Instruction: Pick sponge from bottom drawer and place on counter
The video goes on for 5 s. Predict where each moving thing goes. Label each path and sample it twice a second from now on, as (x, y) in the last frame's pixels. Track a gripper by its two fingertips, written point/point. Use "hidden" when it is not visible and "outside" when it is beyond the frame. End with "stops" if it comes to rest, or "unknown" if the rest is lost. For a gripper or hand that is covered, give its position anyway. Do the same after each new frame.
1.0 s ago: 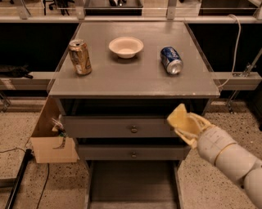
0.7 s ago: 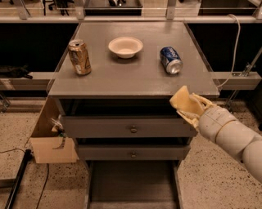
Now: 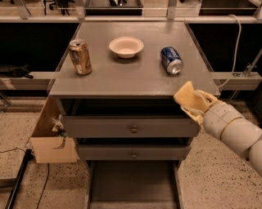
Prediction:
yellow sponge: (191, 99) (210, 69) (217, 57) (214, 49) (203, 35) (175, 32) (145, 34) (141, 38) (142, 40) (143, 44) (144, 49)
robot gripper: (181, 107)/(196, 91) (200, 80)/(217, 61) (206, 68)/(225, 48) (203, 61)/(221, 41) (192, 47)/(210, 27) (166, 44)/(181, 23) (139, 46)/(151, 25) (134, 48)/(146, 29) (136, 51)/(147, 32) (137, 54)/(148, 36) (138, 60)/(149, 42)

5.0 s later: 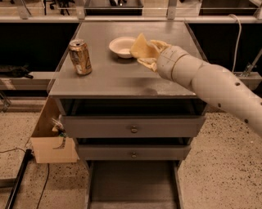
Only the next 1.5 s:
yellow sponge: (144, 49) (145, 53) (145, 56) (145, 58)
robot gripper: (138, 60)/(149, 42) (138, 63)/(149, 45) (139, 66)/(150, 49) (140, 69)/(150, 51)

